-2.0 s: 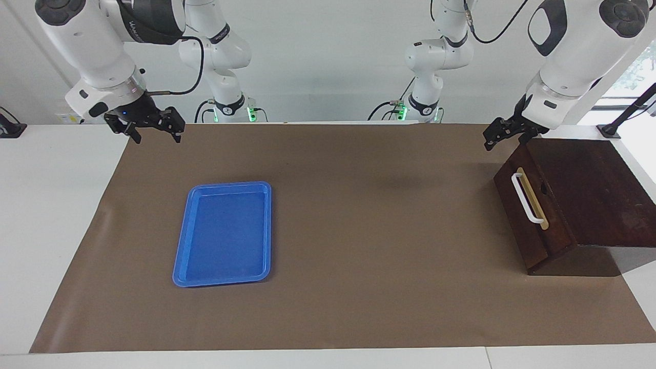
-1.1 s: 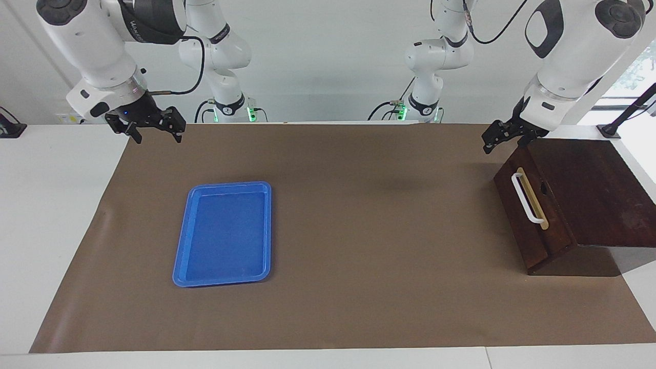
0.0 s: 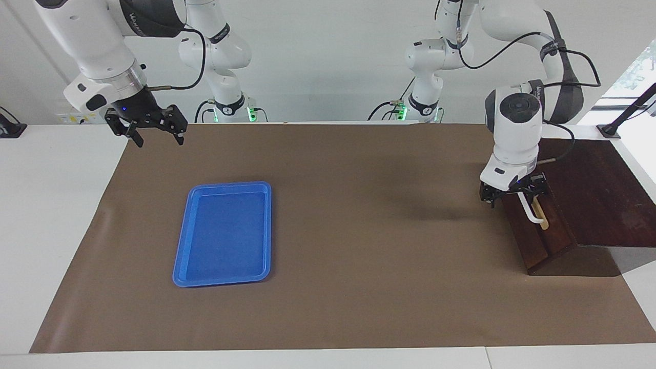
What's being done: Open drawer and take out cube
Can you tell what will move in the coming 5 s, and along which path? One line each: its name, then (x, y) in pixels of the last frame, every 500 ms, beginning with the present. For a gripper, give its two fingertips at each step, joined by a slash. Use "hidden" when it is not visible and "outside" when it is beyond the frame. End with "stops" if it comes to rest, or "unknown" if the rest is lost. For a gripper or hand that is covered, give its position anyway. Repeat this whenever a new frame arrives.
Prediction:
wooden drawer with white handle: (574, 202) (574, 202) (569, 202) (540, 202) (517, 202) (509, 202) stops
yellow cube: hidden hidden hidden (520, 191) (505, 191) (498, 192) (498, 192) (498, 192) (498, 192) (497, 191) (474, 175)
robot's left gripper: (495, 206)/(530, 201) (502, 211)/(536, 206) (495, 212)/(529, 207) (462, 219)/(493, 211) (439, 218)/(468, 211) (457, 199)/(486, 186) (518, 196)/(529, 172) (516, 198)/(509, 172) (516, 203)/(502, 180) (509, 202)/(501, 189) (488, 186)/(481, 171)
robot's right gripper: (143, 144)/(180, 142) (147, 143)/(184, 141) (148, 143)/(185, 141) (150, 143)/(186, 141) (154, 143)/(190, 141) (154, 143)/(190, 141) (154, 143)/(190, 141) (154, 143)/(191, 140) (156, 143)/(193, 141) (192, 140)/(223, 144) (253, 143)/(275, 155)

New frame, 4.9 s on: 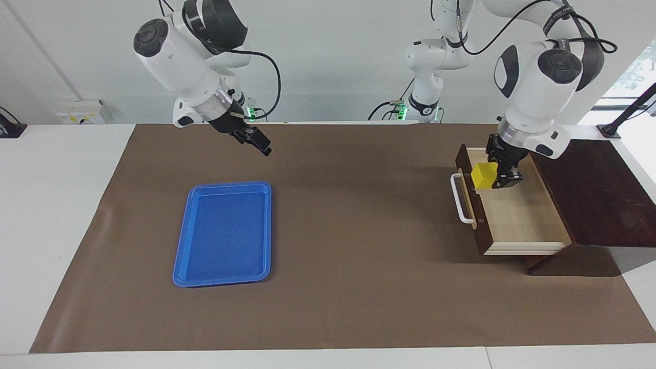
wooden drawer with white handle: (508, 202) (508, 202) (508, 202) (508, 202) (508, 202) (508, 202) (508, 202) (508, 202) (508, 202) (508, 202) (536, 202)
yellow cube: (485, 175) (405, 170) (373, 167) (359, 167) (358, 167) (358, 166) (358, 166) (357, 168) (310, 193) (254, 211) (231, 220)
robot's left gripper: (497, 187)/(491, 171) (413, 180)/(406, 166) (373, 176)/(365, 163) (370, 176)/(361, 164) (369, 177)/(360, 165) (369, 177)/(360, 164) (368, 177)/(360, 164) (397, 190)/(383, 167) (451, 207)/(442, 181) (460, 208)/(456, 183) (499, 210)/(490, 184)
robot's right gripper: (244, 142)/(267, 153) (302, 152)/(318, 170) (327, 156)/(338, 177) (332, 164)/(343, 186) (347, 159)/(359, 180) (350, 164)/(359, 181) (352, 167)/(359, 180) (353, 167)/(360, 180) (307, 191)/(309, 207) (251, 213)/(250, 229) (228, 218)/(228, 232)

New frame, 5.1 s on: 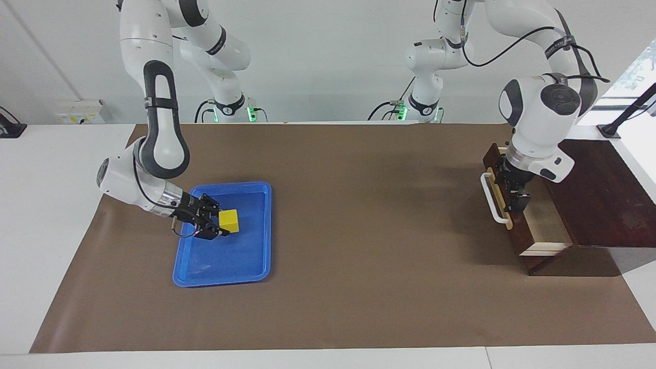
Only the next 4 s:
wooden drawer with white handle: (541, 202) (565, 202) (574, 202) stops
robot's left gripper: (507, 210)/(497, 184) (535, 211)/(524, 186) (544, 211)/(535, 186) (517, 189)/(520, 164) (480, 156)/(506, 143) (467, 144)/(498, 137) (471, 139)/(503, 134) (474, 138)/(506, 133) (477, 139)/(508, 135)
robot's right gripper: (228, 219)/(228, 233) (230, 221)/(230, 235) (228, 214)/(228, 237) (224, 199)/(228, 220) (208, 171)/(223, 188) (163, 155)/(198, 154) (162, 138)/(201, 133) (154, 139)/(192, 135) (154, 139)/(192, 136)

